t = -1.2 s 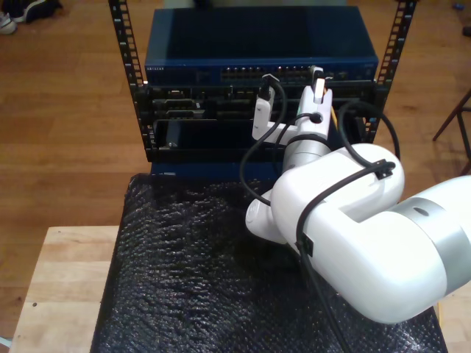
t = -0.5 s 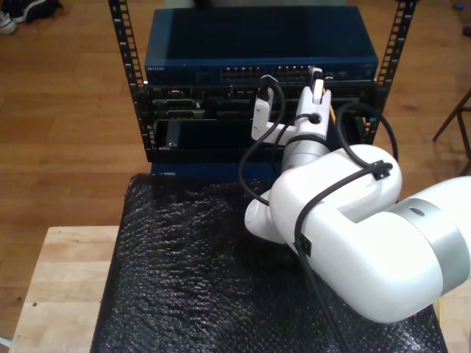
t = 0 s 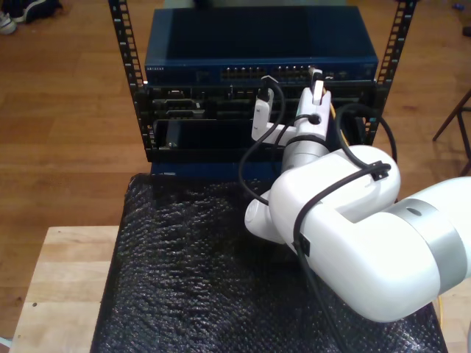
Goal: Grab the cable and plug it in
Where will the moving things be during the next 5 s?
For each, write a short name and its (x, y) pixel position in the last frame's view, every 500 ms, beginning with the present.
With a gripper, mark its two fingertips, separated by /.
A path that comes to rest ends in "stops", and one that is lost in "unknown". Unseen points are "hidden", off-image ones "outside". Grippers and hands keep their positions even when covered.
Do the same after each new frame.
robot's right gripper: (318, 82)/(319, 77) (317, 80)/(318, 76) (320, 82)/(321, 78) (321, 82)/(322, 78) (320, 78)/(321, 73) (316, 78)/(317, 73) (315, 78)/(316, 74) (312, 78)/(313, 73) (311, 77)/(312, 72) (313, 83)/(315, 73) (319, 83)/(323, 65)

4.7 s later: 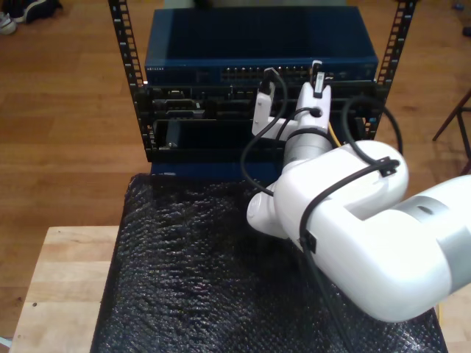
robot's right gripper: (316, 85)/(320, 69) (323, 88)/(327, 68) (342, 98)/(348, 72) (378, 81)/(391, 45) (452, 94)/(460, 49) outside outside outside outside outside outside

